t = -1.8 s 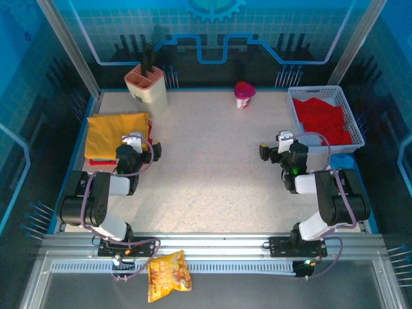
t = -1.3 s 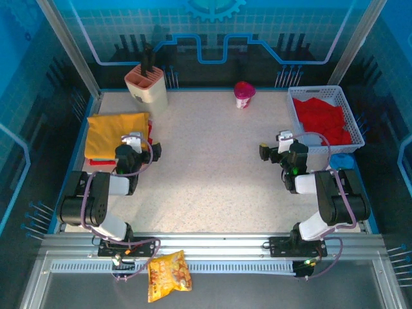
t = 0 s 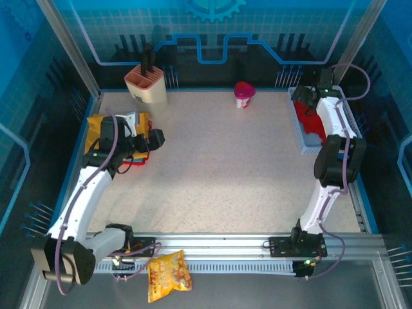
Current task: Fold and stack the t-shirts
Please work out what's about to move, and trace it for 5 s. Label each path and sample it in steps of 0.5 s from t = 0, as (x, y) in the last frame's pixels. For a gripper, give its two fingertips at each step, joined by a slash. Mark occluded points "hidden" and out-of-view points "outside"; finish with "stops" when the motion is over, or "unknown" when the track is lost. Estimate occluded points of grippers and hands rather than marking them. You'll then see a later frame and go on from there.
red t-shirt: (321, 121) (321, 121) (321, 121) (321, 121) (314, 113) (292, 106) (242, 141) (219, 165) (216, 169) stops
robot's left gripper: (126, 133)/(151, 134) (132, 146)/(156, 146) (136, 147)/(160, 147) (140, 148)/(163, 147) (148, 143)/(170, 143) (156, 144)/(177, 144) (159, 135)/(180, 135) (163, 147)/(178, 147) (168, 177)/(179, 176) (176, 187)/(185, 186) (186, 180)/(187, 180)
robot's right gripper: (303, 93)/(322, 104) (304, 103)/(322, 113) (309, 115)/(327, 125) (314, 119)/(319, 122) (324, 105)/(325, 105) (295, 105)/(296, 106) (249, 120)/(252, 120) (234, 159)/(256, 155) (241, 184)/(256, 187) (243, 183)/(253, 186) (231, 189)/(239, 191)

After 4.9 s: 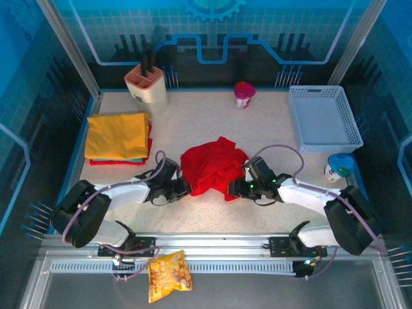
red t-shirt: (216, 169) (216, 173) (216, 178) (219, 166) (217, 165) (215, 165) (215, 163) (216, 162) (217, 157) (215, 150) (214, 152)
robot's left gripper: (183, 184)/(184, 184) (180, 154)/(180, 154) (163, 130)/(163, 130) (161, 130)/(162, 130) (147, 144)/(162, 140) (149, 183)/(161, 180) (154, 185)/(159, 184) (158, 170)/(158, 170) (143, 118)/(144, 118) (126, 77)/(126, 77) (119, 83)/(119, 83)
robot's right gripper: (230, 187)/(240, 189) (242, 182)/(242, 182) (270, 145)/(270, 145) (259, 138)/(279, 146) (242, 186)/(259, 190) (234, 195)/(251, 197) (241, 195)/(248, 196) (249, 184)/(249, 184) (274, 144)/(274, 144) (281, 121)/(281, 121) (291, 128)/(292, 128)

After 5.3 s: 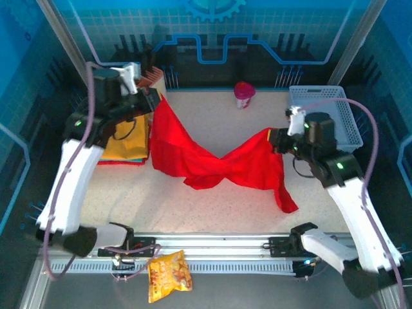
red t-shirt: (218, 157) (218, 138) (223, 138) (223, 138) (223, 138) (224, 138) (225, 138) (226, 141) (224, 151) (221, 162) (221, 162)
robot's left gripper: (145, 88)/(145, 88) (166, 55)/(167, 55) (162, 107)/(173, 105) (175, 153)/(182, 151) (175, 157)/(183, 155) (176, 159)/(182, 157) (180, 152)/(180, 152) (164, 148)/(165, 148) (146, 189)/(146, 189) (146, 208)/(146, 208) (150, 188)/(161, 185)
robot's right gripper: (273, 127)/(273, 127) (270, 111)/(271, 111) (266, 120)/(287, 129) (266, 177)/(286, 184) (265, 181)/(280, 186) (274, 178)/(274, 178) (279, 173)/(279, 174) (285, 174)/(286, 174) (299, 176)/(300, 177) (293, 171)/(308, 185) (274, 154)/(294, 162)

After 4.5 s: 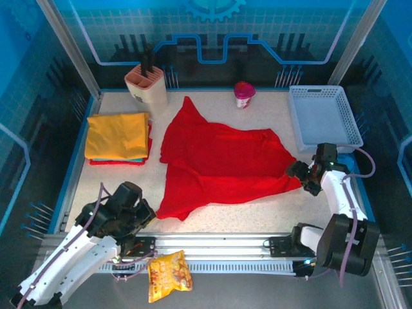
robot's left gripper: (146, 208)/(146, 208) (151, 187)/(162, 184) (172, 169)/(177, 168) (163, 181)/(167, 181) (155, 190)/(158, 189) (154, 198)/(157, 197) (165, 151)/(175, 149) (175, 152)/(184, 151) (175, 152)/(184, 152) (174, 155)/(183, 155) (174, 159)/(182, 159)
robot's right gripper: (293, 171)/(308, 185) (273, 154)/(293, 162) (219, 136)/(237, 138) (209, 126)/(224, 130) (215, 117)/(231, 123) (214, 107)/(230, 115) (211, 100)/(229, 105) (251, 128)/(264, 130) (263, 129)/(271, 129) (277, 118)/(277, 118) (286, 106)/(290, 107)

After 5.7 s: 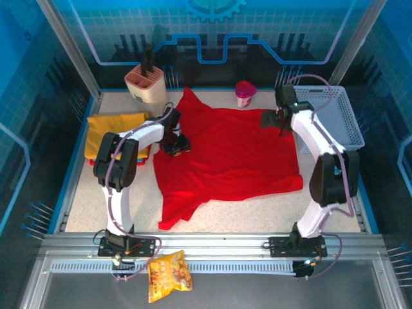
red t-shirt: (224, 154) (222, 152) (221, 149) (219, 146) (217, 145) (217, 144) (217, 144) (217, 144) (217, 144) (217, 146) (217, 148)
robot's left gripper: (172, 148)/(180, 147) (168, 131)/(176, 130) (155, 145)/(164, 144) (161, 174)/(170, 174) (163, 173)/(172, 173) stops
robot's right gripper: (270, 119)/(293, 124) (271, 172)/(293, 182) (277, 185)/(292, 194) (282, 176)/(283, 176) (266, 149)/(280, 161) (284, 162)/(291, 168) (279, 162)/(285, 168) (280, 162)/(284, 167) (278, 161)/(283, 166) (276, 161)/(279, 164) (283, 168)/(283, 168)

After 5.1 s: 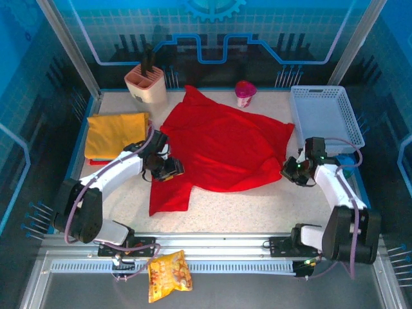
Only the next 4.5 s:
robot's left gripper: (163, 169)/(173, 169) (163, 169)/(172, 168) (168, 159)/(177, 159) (158, 175)/(167, 175) (152, 188)/(162, 187) (152, 186)/(161, 185) (156, 179)/(165, 178) stops
robot's right gripper: (285, 172)/(286, 172) (283, 182)/(295, 194) (281, 155)/(295, 167) (265, 141)/(279, 150) (263, 119)/(277, 127) (269, 121)/(284, 128) (285, 169)/(290, 172) (286, 177)/(292, 181) (288, 177)/(289, 177) (293, 172)/(294, 172)

